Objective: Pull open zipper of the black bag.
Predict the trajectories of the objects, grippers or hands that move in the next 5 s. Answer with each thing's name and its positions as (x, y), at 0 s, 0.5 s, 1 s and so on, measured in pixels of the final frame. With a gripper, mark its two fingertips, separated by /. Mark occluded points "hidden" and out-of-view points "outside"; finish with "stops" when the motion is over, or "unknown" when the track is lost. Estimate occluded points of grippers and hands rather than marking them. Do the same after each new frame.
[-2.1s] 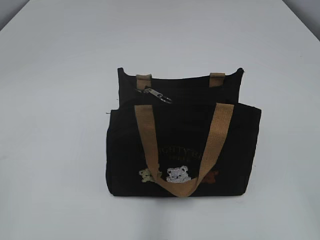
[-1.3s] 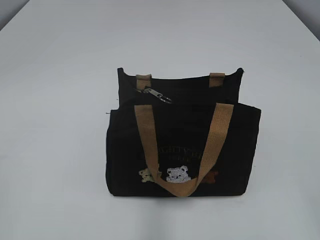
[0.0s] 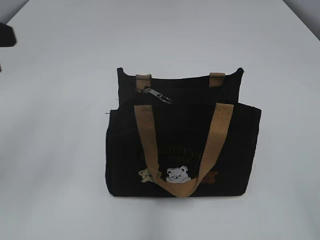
robot's left gripper: outside/(15, 39) (109, 85)/(127, 69) (134, 87)/(144, 80) (140, 79)/(141, 78) stops
robot's right gripper: outside outside (280, 104)/(300, 87) (180, 87)/(189, 70) (155, 105)/(159, 86) (157, 98)/(159, 88) (162, 91)/(162, 91) (174, 78)/(174, 78) (158, 99)/(160, 91) (156, 99)/(157, 98) (163, 86)/(163, 86)

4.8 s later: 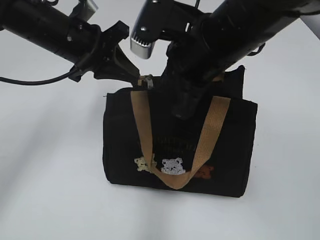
robot's right gripper: (157, 93)/(157, 93) (167, 94)/(167, 94) (164, 103)/(166, 95) (156, 94)/(160, 83) (151, 96)/(155, 86) (155, 102)/(158, 92) (161, 101)/(164, 91) (166, 100)/(166, 100) (175, 90)/(175, 90) (161, 98)/(164, 88) (160, 106)/(163, 96)

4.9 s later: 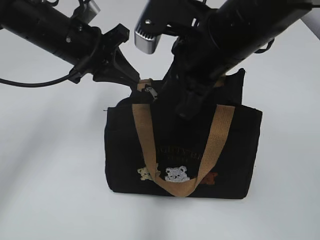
robot's right gripper: (160, 101)/(163, 90) (161, 104)/(162, 101) (176, 90)/(176, 90) (223, 84)/(223, 84) (196, 80)/(197, 78) (166, 94)/(168, 82) (155, 92)/(157, 81) (155, 83)/(155, 83) (185, 83)/(185, 83) (156, 84)/(162, 75) (154, 89)/(161, 80)

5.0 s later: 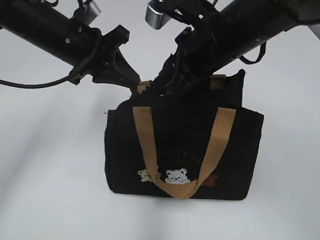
robot's left gripper: (139, 86)/(140, 85) (139, 86)/(140, 85) (139, 86)/(140, 86) (140, 88)/(141, 87) (137, 78)/(138, 77) stops
robot's right gripper: (155, 91)/(162, 81) (170, 87)/(170, 87) (186, 85)/(186, 85) (161, 87)/(167, 78) (159, 91)/(164, 82) (164, 77)/(169, 67) (156, 99)/(161, 91) (153, 96)/(159, 87) (149, 89)/(155, 80) (147, 93)/(154, 84) (162, 96)/(163, 94)

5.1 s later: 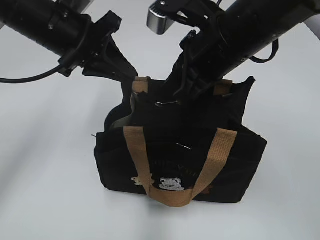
robot's left gripper: (136, 80)/(137, 79) (136, 80)/(137, 79) (136, 80)/(137, 79) (136, 80)/(137, 79) (136, 80)/(137, 79) (137, 80)/(138, 79) (137, 80)/(138, 79) (137, 80)/(138, 80) (137, 80)/(138, 80) (85, 57)/(101, 52) outside
robot's right gripper: (163, 95)/(163, 95) (173, 85)/(173, 85) (179, 106)/(185, 90) (177, 113)/(182, 97) (177, 113)/(181, 101) (193, 102)/(196, 90) (248, 101)/(253, 89) (278, 104)/(286, 94) (292, 106)/(302, 98) (305, 107)/outside outside

